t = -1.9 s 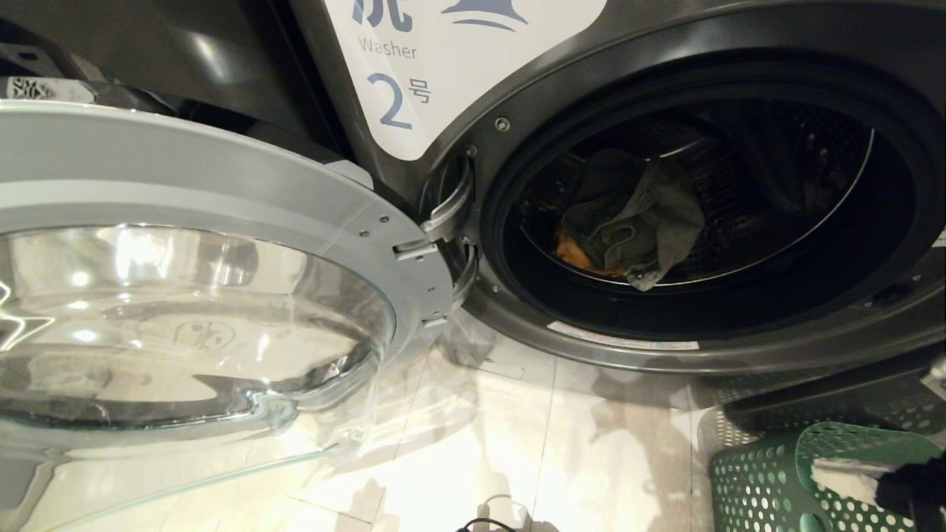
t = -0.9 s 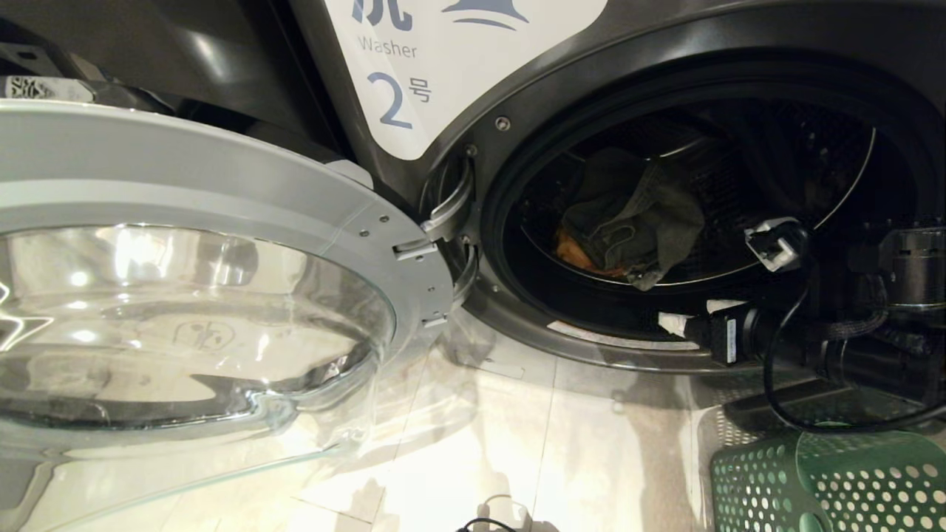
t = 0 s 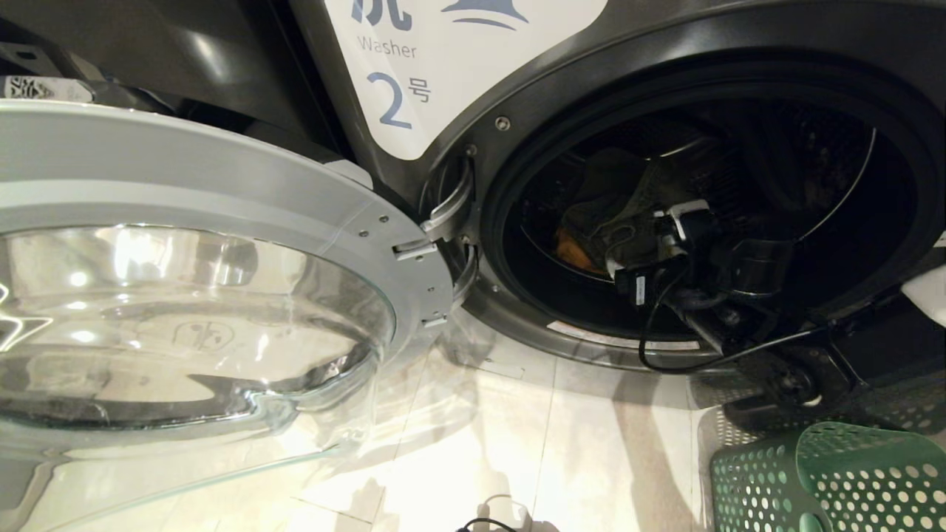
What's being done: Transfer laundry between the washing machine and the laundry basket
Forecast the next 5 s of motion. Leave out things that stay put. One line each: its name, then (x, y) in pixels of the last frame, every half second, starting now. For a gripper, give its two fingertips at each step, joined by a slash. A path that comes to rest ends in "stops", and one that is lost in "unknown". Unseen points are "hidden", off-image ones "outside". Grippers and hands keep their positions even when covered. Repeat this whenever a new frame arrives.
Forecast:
grey denim garment: (633, 219) (633, 219) (631, 219) (626, 219) (627, 224) (650, 265) (673, 306) (762, 357) (833, 418) (860, 438) (869, 429)
right gripper: (608, 262)/(656, 254) (611, 245)/(653, 240) (616, 252)/(651, 246) (614, 260)/(639, 255) (625, 258)/(636, 253) (681, 290)/(692, 281) (738, 321)/(748, 309) outside outside outside outside

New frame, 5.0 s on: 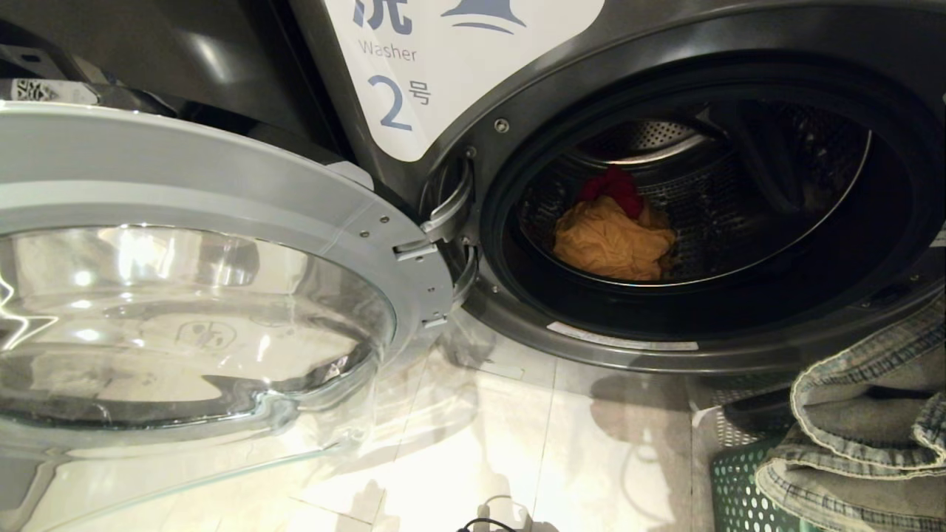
grey denim garment: (869, 429) (858, 394) (866, 461) (865, 442) (869, 448) (869, 449) (868, 444) (866, 437) (864, 430) (891, 464) (896, 487)
orange garment: (613, 241) (613, 241) (613, 241) (613, 241) (613, 241) (613, 241) (603, 240) (578, 236) (554, 233) stops
red garment: (610, 194) (610, 194) (610, 194) (610, 194) (610, 194) (610, 194) (600, 192) (575, 189) (549, 186) stops

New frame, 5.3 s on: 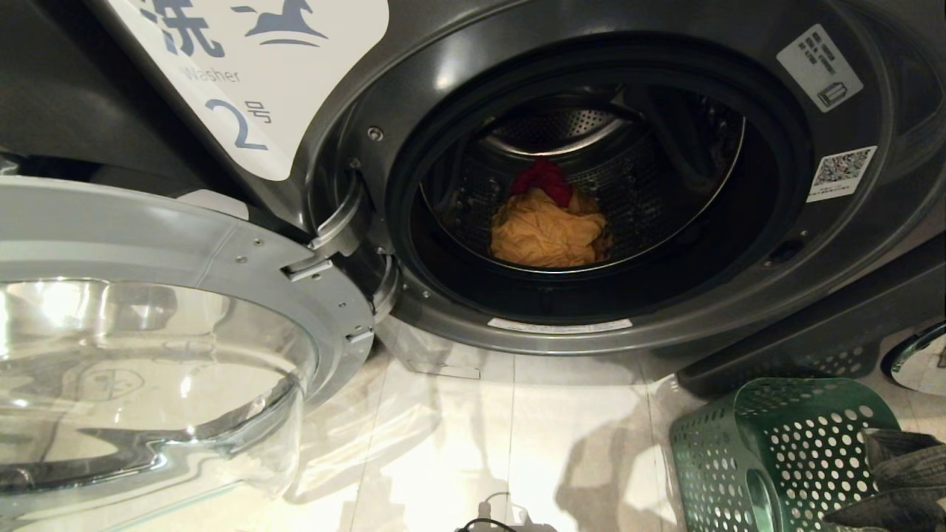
grey denim garment: (899, 485) (899, 510) (902, 517) (847, 515) (783, 505) stops

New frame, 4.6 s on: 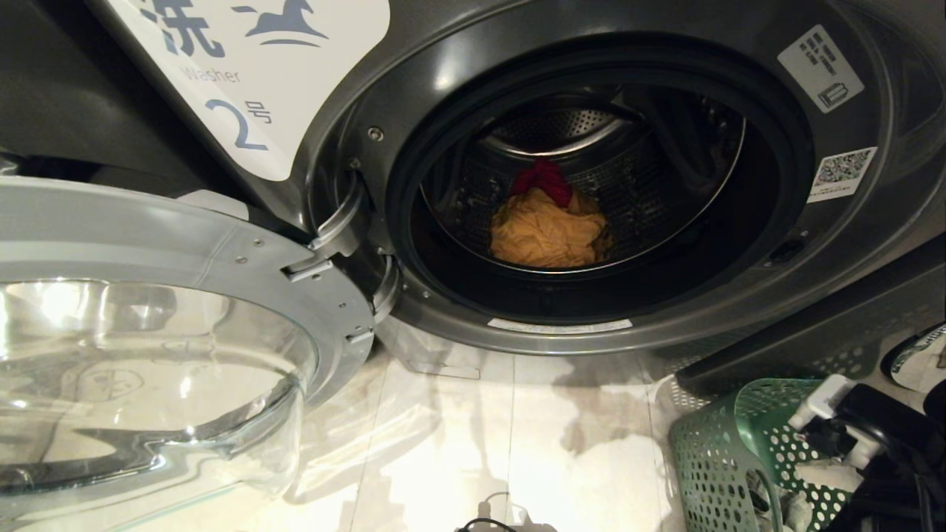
orange garment: (547, 232) (556, 232) (647, 248) stops
red garment: (542, 185) (552, 184) (647, 201) stops
right gripper: (795, 473)/(800, 463) (804, 474)/(809, 465) (807, 470)/(813, 461) (744, 486)/(823, 443) (677, 404)/(744, 384) (622, 328)/(684, 322) (614, 279)/(667, 275) (612, 242)/(660, 241) (622, 232)/(668, 232) (635, 242)/(679, 241) (635, 243)/(680, 241)

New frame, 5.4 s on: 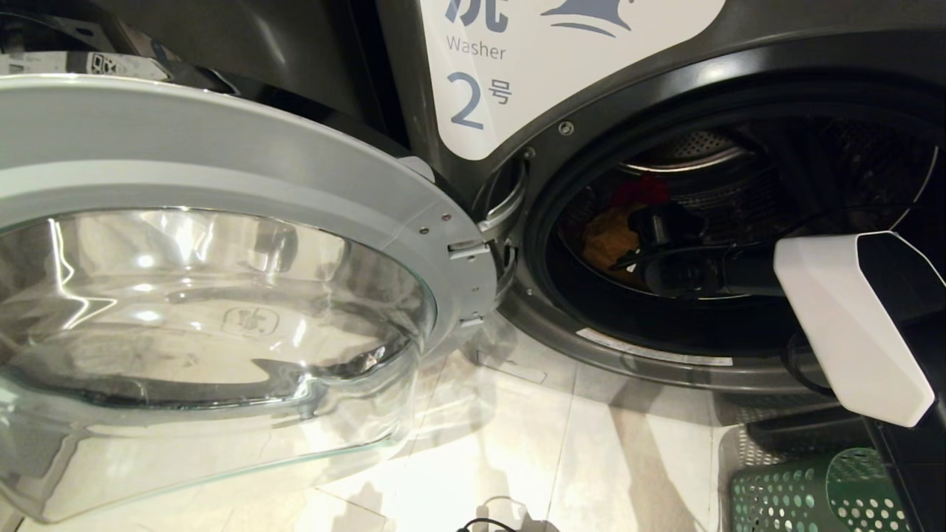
right gripper: (630, 244)/(674, 242) (618, 242)/(658, 242) (627, 239)/(645, 239) (628, 236)/(642, 236) (630, 233)/(640, 233) (629, 231)/(640, 231) (629, 228)/(639, 228) (629, 226)/(639, 226) (635, 221)/(645, 221) (636, 220)/(651, 220) (632, 224)/(662, 224)

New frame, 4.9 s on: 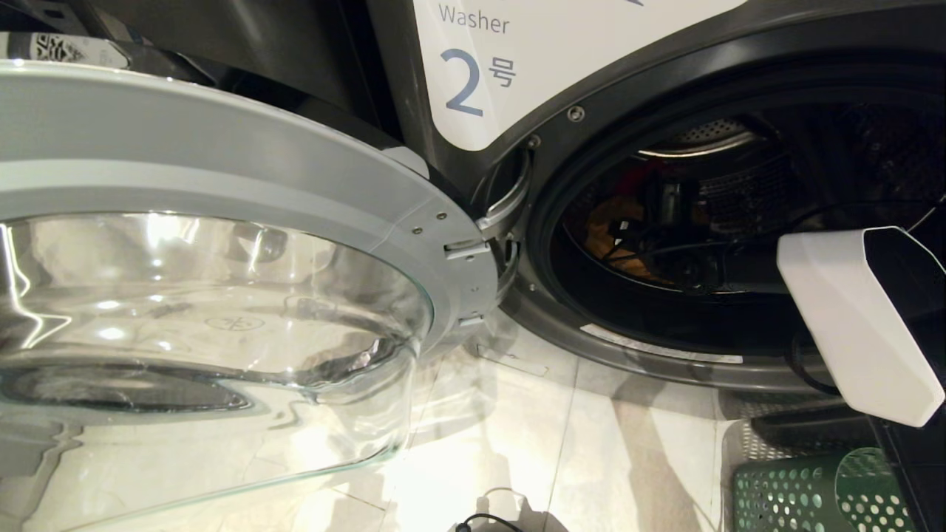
orange garment: (647, 241) (650, 238) (652, 235) (651, 235) (650, 235) (648, 234) (650, 238) (661, 251) (668, 257) (672, 259) (676, 262)
red garment: (647, 186) (647, 186) (647, 186) (647, 184) (647, 183) (644, 183) (638, 191) (631, 207) (627, 214) stops
right gripper: (633, 222)/(659, 222) (630, 232)/(670, 232) (631, 235)/(676, 235) (640, 234)/(660, 234) (643, 231)/(653, 231) (647, 221)/(657, 221) (660, 217)/(670, 217) (673, 229)/(684, 228) (681, 251)/(708, 248) (688, 277)/(737, 272) (695, 303)/(766, 296)

